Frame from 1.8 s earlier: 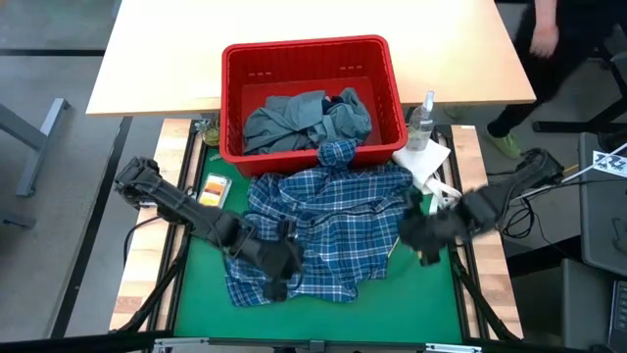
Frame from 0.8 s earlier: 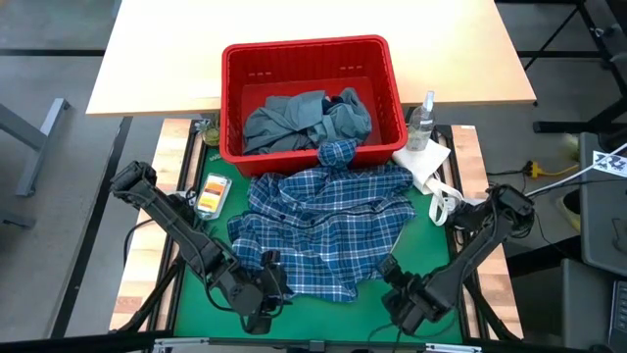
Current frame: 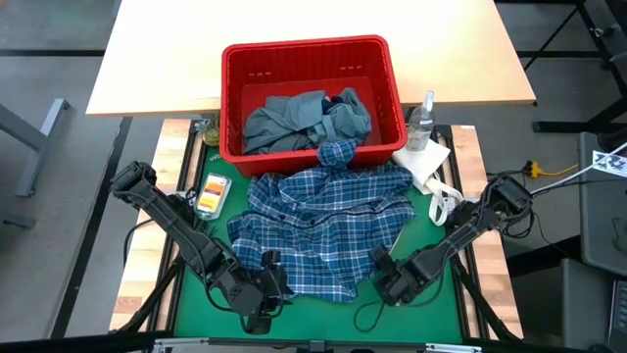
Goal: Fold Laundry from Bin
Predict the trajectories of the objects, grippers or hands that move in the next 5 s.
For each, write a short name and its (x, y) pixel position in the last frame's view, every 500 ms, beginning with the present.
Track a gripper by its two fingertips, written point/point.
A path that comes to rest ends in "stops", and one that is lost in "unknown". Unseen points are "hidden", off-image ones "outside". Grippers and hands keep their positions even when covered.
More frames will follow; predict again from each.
blue plaid shirt: (318, 231) (318, 231) (318, 233) (318, 238) (317, 241) (317, 241) (317, 241) (316, 242) (310, 245) (304, 248) (299, 251)
left gripper: (293, 289)/(288, 305) (294, 287)/(293, 292) (296, 281)/(295, 292) (285, 279)/(285, 295) (262, 307)/(254, 323) (267, 318)/(258, 337) (280, 316)/(272, 334) (277, 313)/(275, 320) (263, 319)/(261, 323) (246, 326)/(244, 330) (234, 331)/(232, 335)
right gripper: (371, 275)/(381, 294) (371, 279)/(374, 286) (371, 306)/(373, 309) outside outside outside outside outside outside outside outside

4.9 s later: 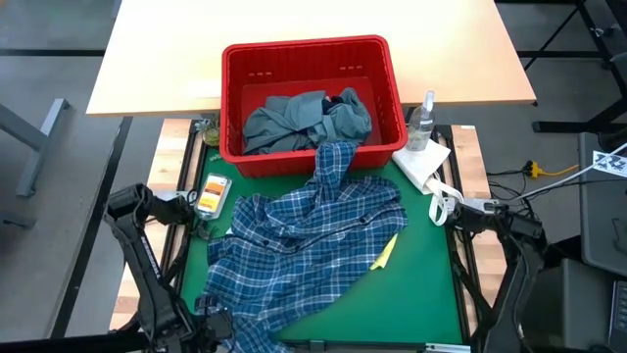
left gripper: (232, 332)/(230, 336) (243, 326)/(241, 330) (254, 320)/(252, 324) (265, 314)/(263, 318) (271, 302)/(266, 316) (276, 298)/(270, 316) (293, 299)/(286, 318) (314, 298)/(307, 320) (320, 300)/(316, 319) (321, 307)/(319, 314) (326, 298)/(324, 303)
right gripper: outside outside outside outside (385, 320)/(395, 331) (393, 281)/(404, 301) (380, 281)/(391, 301) (373, 275)/(383, 295) (370, 275)/(379, 291) (370, 279)/(373, 285) (361, 272)/(363, 276)

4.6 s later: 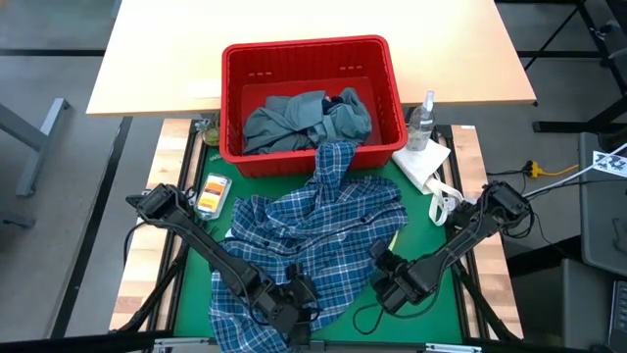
left gripper: (321, 308)/(319, 313) (327, 296)/(325, 301) (332, 284)/(331, 289) (338, 273)/(337, 277) (323, 292)/(320, 306) (331, 298)/(325, 320) (338, 303)/(334, 314) (341, 297)/(339, 301) (338, 273)/(337, 277) (327, 251)/(326, 255) (323, 249)/(322, 253)
right gripper: (370, 279)/(372, 283) (359, 270)/(361, 274) (347, 261)/(349, 264) (336, 251)/(337, 255) (348, 269)/(353, 284) (364, 303)/(376, 321) (364, 306)/(377, 324) (366, 308)/(379, 326) (370, 310)/(382, 327) (364, 307)/(376, 327) (351, 295)/(361, 316)

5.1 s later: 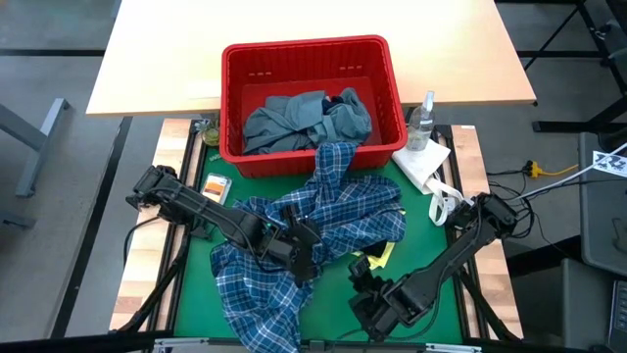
right gripper: (348, 292)/(358, 314) (348, 278)/(357, 299) (347, 266)/(354, 286) (342, 255)/(347, 276) (338, 248)/(343, 268) (337, 249)/(340, 262) (340, 254)/(342, 261) (345, 261)/(347, 266) (349, 266)/(351, 273) (346, 262)/(349, 275) (343, 259)/(347, 277)

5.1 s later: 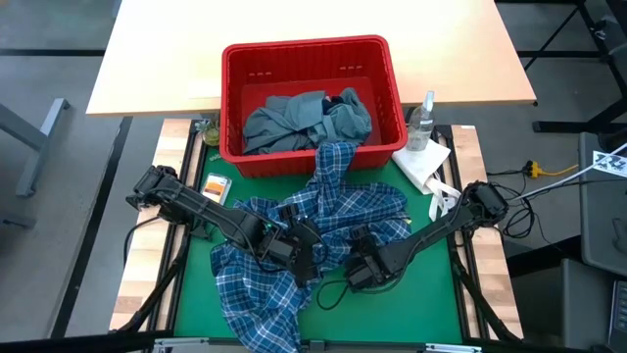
left gripper: (322, 249)/(321, 253) (322, 249)/(321, 253) (322, 249)/(321, 253) (322, 252)/(321, 255) (320, 269)/(318, 276) (318, 289)/(315, 303) (318, 288)/(314, 306) (317, 288)/(313, 306) (316, 291)/(311, 308) stops
right gripper: (342, 259)/(347, 277) (340, 259)/(343, 270) (342, 263)/(343, 267) (359, 280)/(361, 285) (387, 307)/(393, 317) (407, 325)/(418, 342) (394, 322)/(405, 341) (383, 316)/(395, 336) (376, 316)/(388, 335) (365, 311)/(377, 331) (358, 304)/(369, 324)

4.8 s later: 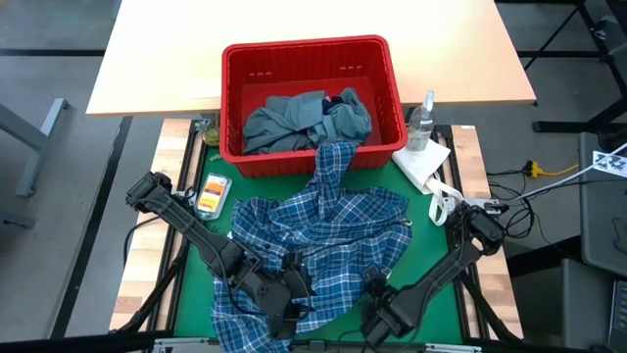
blue plaid shirt: (306, 257) (306, 257) (306, 257) (306, 257) (310, 261) (316, 268) (320, 275) stops
left gripper: (315, 293)/(311, 311) (315, 293)/(311, 311) (315, 293)/(311, 311) (315, 293)/(311, 311) (301, 291)/(298, 305) (279, 287)/(277, 295) (264, 287)/(262, 291) (261, 288)/(257, 298) (271, 287)/(264, 306) (292, 282)/(285, 303) (309, 267)/(304, 288)
right gripper: (358, 304)/(369, 324) (358, 304)/(369, 324) (358, 306)/(365, 319) (358, 307)/(361, 314) (367, 316)/(369, 320) (382, 330)/(384, 334) (397, 341)/(399, 345) (405, 343)/(409, 349) (406, 334)/(414, 348) (404, 316)/(414, 336) (379, 288)/(387, 309)

